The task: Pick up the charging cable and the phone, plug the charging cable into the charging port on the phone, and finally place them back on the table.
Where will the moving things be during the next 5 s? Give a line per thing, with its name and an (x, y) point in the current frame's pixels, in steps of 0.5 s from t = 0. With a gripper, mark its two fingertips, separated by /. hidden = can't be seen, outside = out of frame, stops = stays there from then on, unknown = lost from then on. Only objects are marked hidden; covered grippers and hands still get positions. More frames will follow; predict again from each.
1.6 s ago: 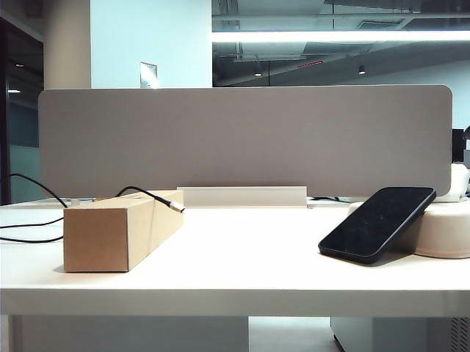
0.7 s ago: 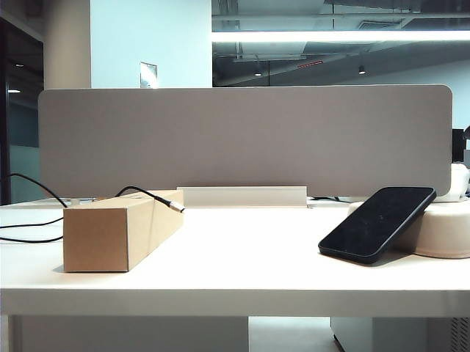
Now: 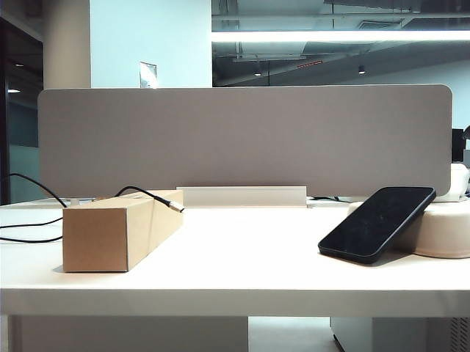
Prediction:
black smartphone: (377, 224) (377, 224) (377, 224) (377, 224) (377, 224) (377, 224) (377, 224) (373, 221) (366, 210) (364, 160) (382, 93)
robot's left gripper: outside outside outside (1, 53)/(2, 53) (72, 73)/(72, 73) (120, 107)/(130, 104) (119, 115)/(131, 112) (117, 116)/(130, 114) (117, 116)/(130, 113) (147, 112)/(158, 114) (173, 140)/(179, 148)
robot's right gripper: outside outside outside (469, 151)/outside (423, 178)/(464, 206) (386, 205)/(438, 249) (364, 217)/(411, 256) (364, 231)/(389, 254) (362, 227)/(365, 229) (353, 173)/(356, 176) (372, 99)/(374, 101)

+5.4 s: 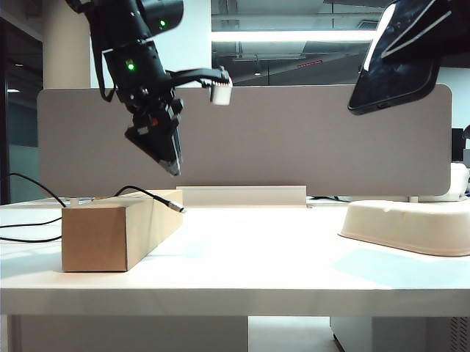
black smartphone: (400, 54) (405, 62) (406, 65) (406, 65) (403, 54) (396, 28) hidden hidden hidden hidden hidden
black charging cable: (90, 207) (90, 207) (90, 207) (94, 205) (104, 202) (122, 194) (144, 179) (152, 165) (170, 165) (181, 171) (187, 174)
robot's left gripper: (177, 161)/(175, 171) (177, 188)/(169, 198) (173, 206)/(165, 216) (172, 209)/(171, 210) (202, 175)/(202, 175) (218, 103)/(219, 103) (257, 54)/(257, 52) outside outside outside outside
robot's right gripper: (390, 66)/(392, 69) (394, 77)/(397, 80) (395, 79)/(397, 82) (395, 79)/(397, 82) (395, 77)/(398, 80) (390, 51)/(393, 53) outside outside outside stops

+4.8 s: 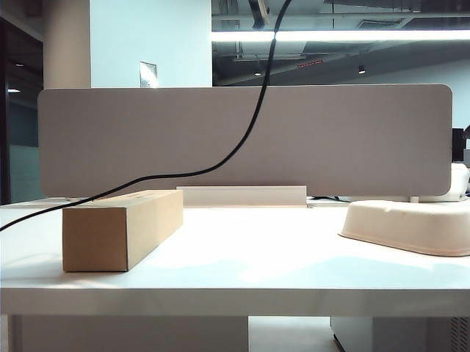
black smartphone: hidden hidden hidden hidden (406, 206) (408, 212) (422, 221) (430, 224) stops
black charging cable: (186, 174) (189, 173) (198, 178) (195, 206) (188, 233) (186, 240) (190, 239) stops
beige pulp tray: (411, 227) (411, 227) (411, 227) (411, 227) (411, 227) (412, 227) (430, 229) (441, 230) stops
robot's left gripper: outside outside outside (232, 99)/(253, 56) (161, 48)/(161, 48) (154, 29)/(154, 29) (154, 29)/(154, 29) (147, 23)/(147, 23) outside (84, 37)/(84, 37) (69, 90)/(69, 90)
robot's right gripper: outside outside outside (392, 63)/(394, 66) (399, 192)/(402, 195) (400, 219)/(410, 227) (409, 232)/(454, 266) (442, 224)/outside outside outside outside

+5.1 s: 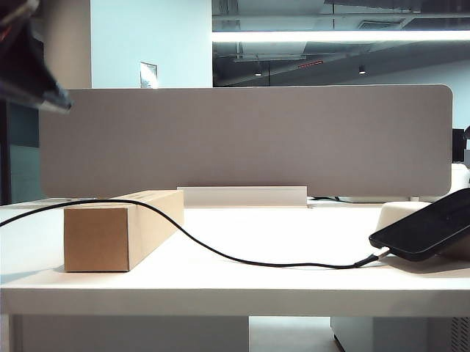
robot's left gripper: (62, 108)/(62, 108) (47, 159)/(47, 159) (38, 177)/(38, 177) (18, 176)/(18, 176) outside outside stops

